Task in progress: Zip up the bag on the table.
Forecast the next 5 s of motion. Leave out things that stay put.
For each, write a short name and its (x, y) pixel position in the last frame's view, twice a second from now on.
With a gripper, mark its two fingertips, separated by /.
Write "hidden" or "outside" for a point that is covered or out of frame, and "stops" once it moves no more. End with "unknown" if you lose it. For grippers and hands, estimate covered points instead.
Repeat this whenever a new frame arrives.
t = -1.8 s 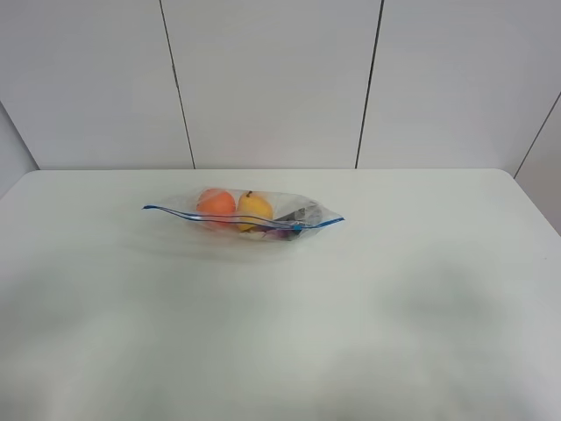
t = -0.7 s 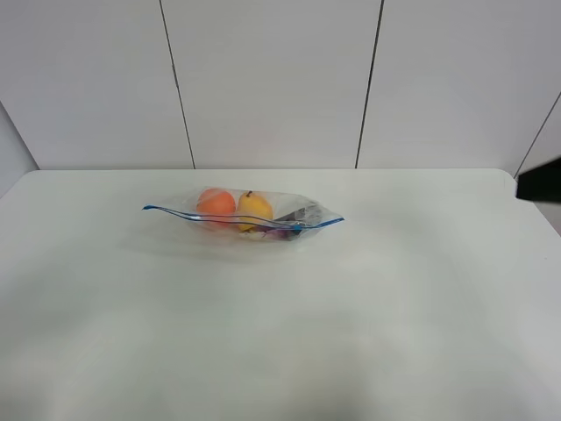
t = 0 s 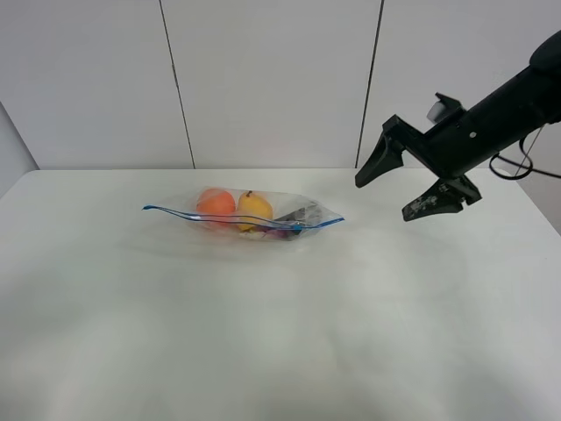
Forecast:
right gripper: (357, 184)/(404, 217) (336, 197)/(373, 232) (327, 200)/(356, 236) (314, 192)/(336, 231) (308, 204)/(324, 231) (312, 219)/(321, 232) (315, 224)/(319, 230) (315, 225)/(319, 230) (314, 223)/(317, 228) (311, 219)/(315, 225) (311, 218)/(315, 225)

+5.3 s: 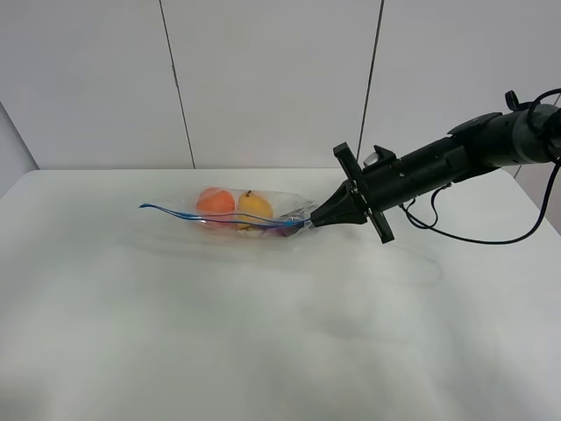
left gripper: outside outside (192, 156)/(202, 240) (261, 177)/(264, 254) (282, 184)/(283, 246) (291, 198)/(293, 248) (291, 212)/(292, 236) (291, 219)/(292, 229) (292, 221)/(293, 226) (287, 217)/(288, 221) (270, 207)/(271, 211)

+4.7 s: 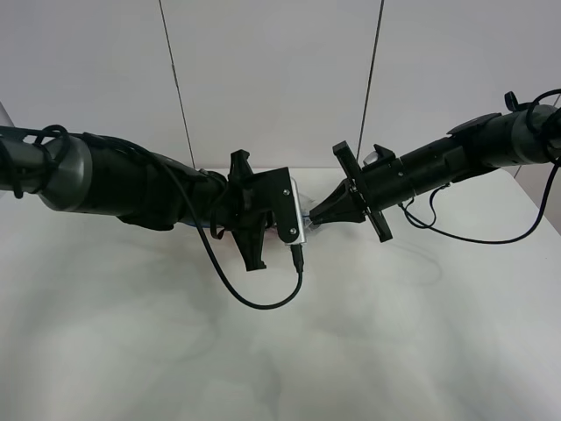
clear zip bag with blue zipper and fruit inside: (243, 213) (247, 209) (252, 206) stops
left gripper: (285, 215)/(286, 219) (258, 200)/(259, 205) (216, 189)/(217, 193) (178, 181)/(179, 184) (166, 173)/(175, 188) (161, 167)/(172, 187) (160, 163)/(161, 175) (159, 160)/(151, 165) (173, 188)/(144, 200) (133, 223)/(85, 227) (91, 268)/(42, 268)

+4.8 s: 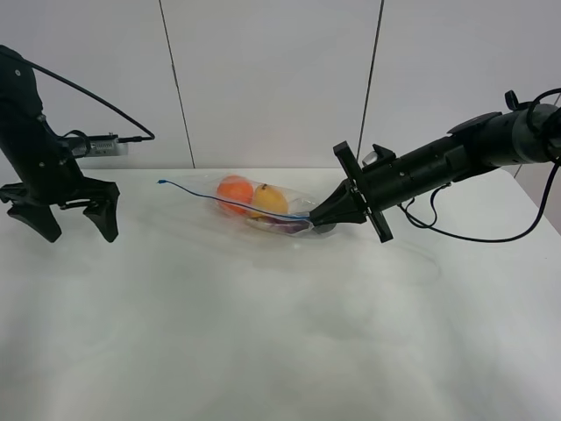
left gripper: (112, 241)/(53, 241) (67, 296)/(30, 296) (22, 352)/(7, 351) outside outside outside outside outside outside outside outside
right gripper: (309, 217)/(314, 224) (309, 217)/(314, 224) (309, 217)/(314, 224) (309, 217)/(314, 224) (309, 217)/(314, 224) (309, 217)/(314, 224) (312, 215)/(326, 227) (340, 205)/(385, 227) (411, 182)/(469, 182) (442, 195)/(505, 199) (500, 295)/(559, 300)

